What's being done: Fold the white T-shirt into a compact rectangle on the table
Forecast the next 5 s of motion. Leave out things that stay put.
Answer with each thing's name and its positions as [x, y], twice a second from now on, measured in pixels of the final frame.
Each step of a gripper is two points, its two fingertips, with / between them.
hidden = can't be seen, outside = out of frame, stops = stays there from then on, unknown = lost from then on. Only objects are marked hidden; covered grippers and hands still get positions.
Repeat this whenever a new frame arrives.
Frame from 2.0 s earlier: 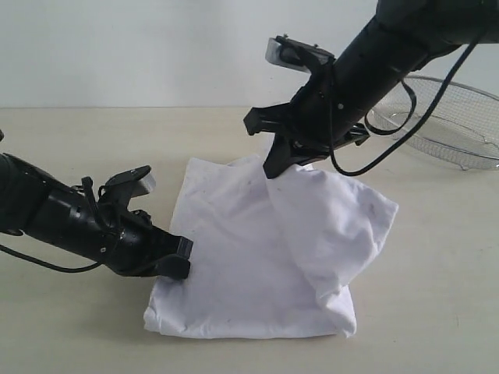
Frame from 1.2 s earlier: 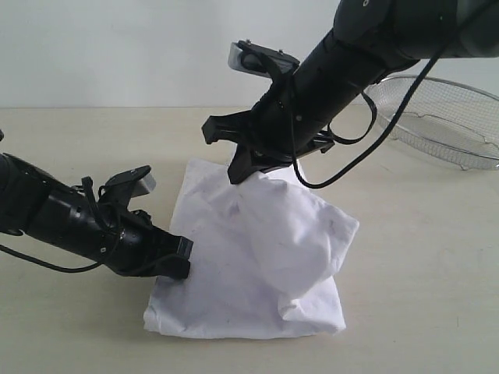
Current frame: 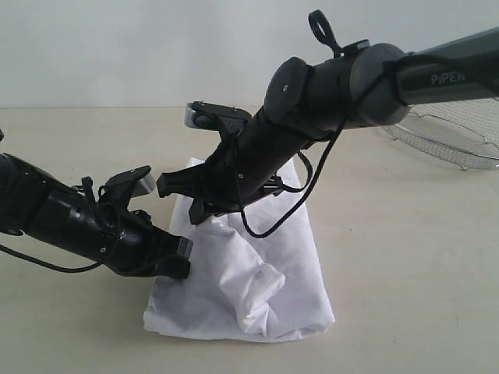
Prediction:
robot's left gripper: [189, 273]/[192, 274] [177, 246]/[179, 246] [162, 228]/[164, 229] [158, 209]/[161, 209] [231, 196]/[234, 197] [254, 210]/[256, 210] [200, 188]/[203, 189] [157, 150]/[159, 151] [213, 280]/[215, 281] [199, 292]/[202, 294] [205, 186]/[207, 187]
robot's right gripper: [193, 218]/[194, 218] [172, 220]/[212, 219] [176, 211]/[225, 204] [337, 159]/[337, 158] [300, 267]/[301, 267] [300, 283]/[300, 283] [300, 283]/[300, 283] [302, 283]/[302, 282] [309, 268]/[309, 268] [312, 311]/[312, 311] [273, 187]/[274, 187]

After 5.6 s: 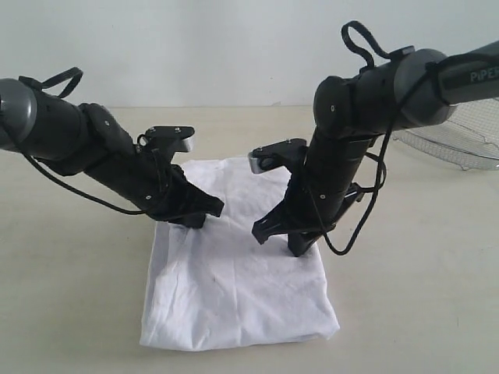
white T-shirt: [233, 253] [226, 248] [219, 242] [214, 238] [214, 238] [214, 238] [212, 233] [208, 223] [204, 213] [202, 210] [202, 210]
robot's left gripper: [203, 225]/[205, 225] [177, 212]/[180, 212] [163, 173]/[165, 173] [108, 168]/[110, 167] [160, 176]/[161, 175] [188, 191]/[190, 190] [187, 199]/[188, 198] [169, 159]/[171, 158] [166, 147]/[168, 147] [163, 147]/[165, 146] [183, 193]/[185, 193]
robot's right gripper: [294, 254]/[294, 254] [271, 241]/[272, 241] [274, 205]/[274, 205] [318, 154]/[318, 154] [290, 171]/[312, 181] [253, 183]/[278, 191] [261, 190]/[261, 190] [241, 167]/[242, 167] [225, 155]/[251, 161] [259, 146]/[276, 145] [256, 207]/[256, 207]

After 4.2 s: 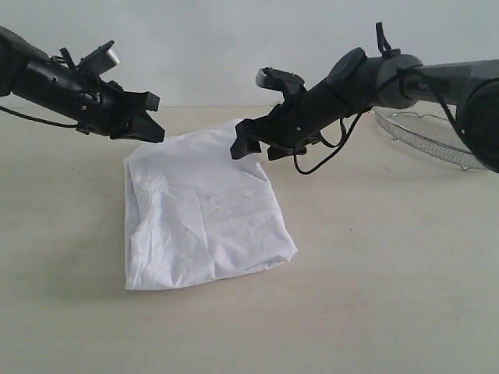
white T-shirt: [202, 210] [202, 210] [202, 210] [200, 206] [186, 194] [169, 180] [158, 173] [154, 172] stops
robot's left gripper: [163, 136]/[165, 135] [167, 167]/[169, 167] [183, 225]/[185, 225] [175, 235]/[177, 234] [175, 226]/[177, 225] [136, 203]/[138, 202] [129, 193]/[130, 193] [103, 170]/[104, 170] [171, 177]/[173, 176] [177, 147]/[179, 147] [178, 143]/[180, 142]
robot's right gripper: [231, 152]/[265, 155] [269, 165]/[269, 165] [263, 226]/[263, 226] [262, 240]/[263, 240] [241, 233]/[241, 233] [208, 215]/[208, 215] [200, 210]/[200, 210] [223, 154]/[223, 154] [257, 144]/[257, 144] stops

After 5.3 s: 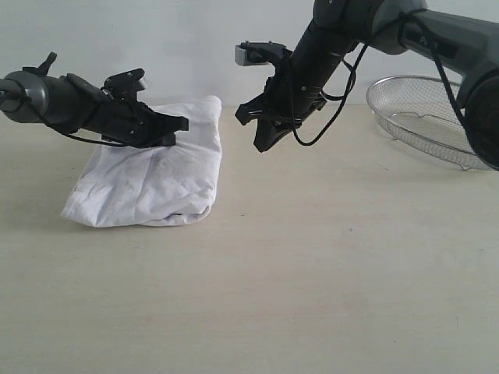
robot's left gripper: [171, 141]/[173, 140] [180, 150]/[182, 150] [113, 96]/[116, 96] [38, 156]/[41, 156] outside outside stops
robot's right gripper: [257, 147]/[257, 147] [261, 145]/[261, 145] [304, 114]/[304, 114] [353, 148]/[354, 148] [394, 247]/[394, 247] [398, 262]/[398, 262] [398, 260]/[398, 259] [399, 254]/[400, 254] [413, 212]/[413, 212] outside outside

